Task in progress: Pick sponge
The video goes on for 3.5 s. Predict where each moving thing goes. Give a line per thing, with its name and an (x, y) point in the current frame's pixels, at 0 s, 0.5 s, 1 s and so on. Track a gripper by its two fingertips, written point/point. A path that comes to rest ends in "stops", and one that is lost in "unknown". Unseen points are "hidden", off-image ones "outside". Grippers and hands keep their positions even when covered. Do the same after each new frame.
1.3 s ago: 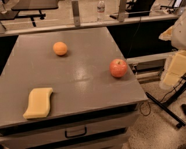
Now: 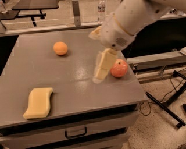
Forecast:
yellow sponge: (39, 103) (39, 103) (39, 103) (39, 103) (39, 103) (38, 103) (34, 105) (31, 105)
robot gripper: (89, 36)/(96, 82) (75, 42)/(82, 87) (62, 52)/(71, 96) (51, 64)/(62, 106) (45, 73)/(57, 111) (43, 80)/(53, 111) (42, 87)/(48, 106) (42, 92)/(45, 101)

